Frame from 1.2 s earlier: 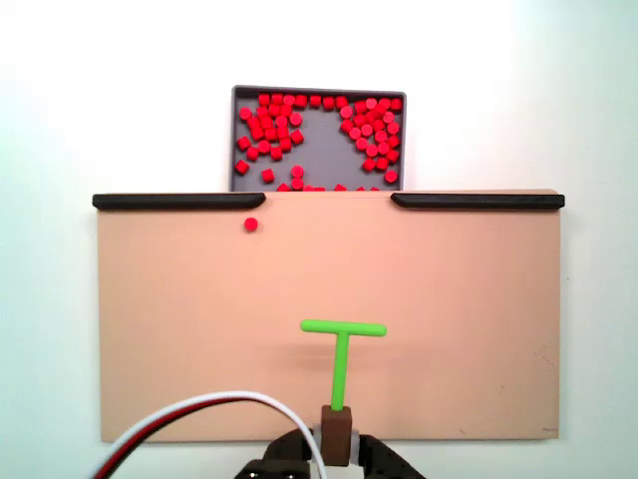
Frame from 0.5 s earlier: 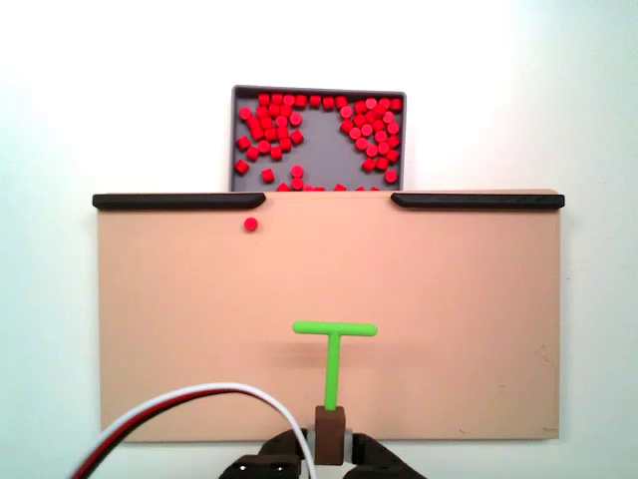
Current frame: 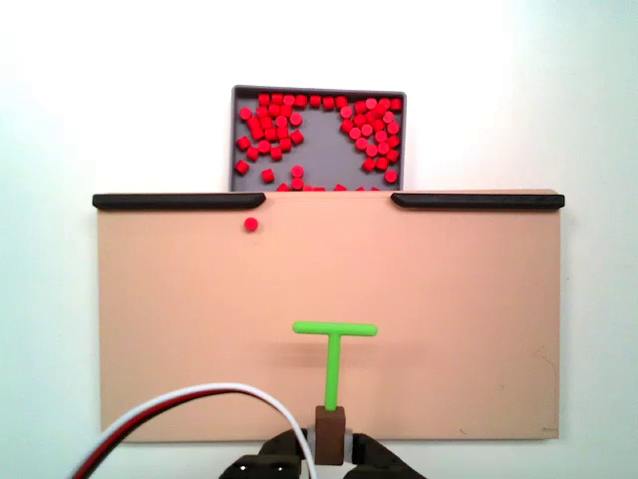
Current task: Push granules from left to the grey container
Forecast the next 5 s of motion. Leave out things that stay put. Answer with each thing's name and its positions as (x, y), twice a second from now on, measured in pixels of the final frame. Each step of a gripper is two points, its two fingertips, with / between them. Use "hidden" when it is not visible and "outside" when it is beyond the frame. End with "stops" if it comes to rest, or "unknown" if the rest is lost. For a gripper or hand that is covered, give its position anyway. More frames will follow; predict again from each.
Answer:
green T-shaped pusher with brown handle: (333, 390) (333, 390) (333, 390) (325, 392) (284, 401) (224, 377) (160, 318) (142, 281) (170, 266) (176, 262) (174, 260)
gripper: (311, 429)/(349, 432) (311, 429)/(350, 432) (311, 429)/(349, 432) (301, 429)/(337, 435) (244, 428)/(272, 450) (171, 388)/(190, 422) (111, 313)/(121, 350) (100, 271)/(106, 309) (132, 254)/(136, 290) (139, 249)/(143, 285) (137, 247)/(141, 283)

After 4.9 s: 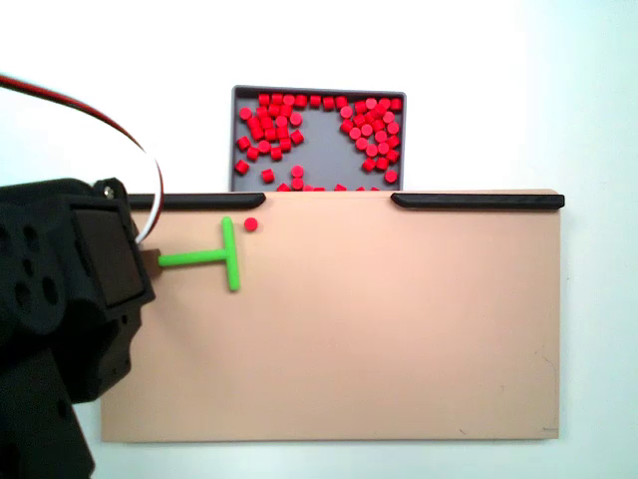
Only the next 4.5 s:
red cylindrical granule: (250, 225) (250, 225) (250, 225) (262, 222) (273, 221) (291, 214) (314, 192) (320, 115) stops
green T-shaped pusher with brown handle: (173, 259) (176, 260) (182, 258) (199, 253) (215, 250) (238, 240) (268, 225) (298, 222) (297, 437) (318, 465)
gripper: (137, 246)/(141, 282) (139, 247)/(143, 283) (147, 245)/(151, 281) (165, 241)/(170, 276) (182, 238)/(188, 272) (205, 231)/(214, 264) (237, 222)/(251, 251) (267, 230)/(288, 252) (269, 477)/(309, 477) (300, 477)/(341, 477)

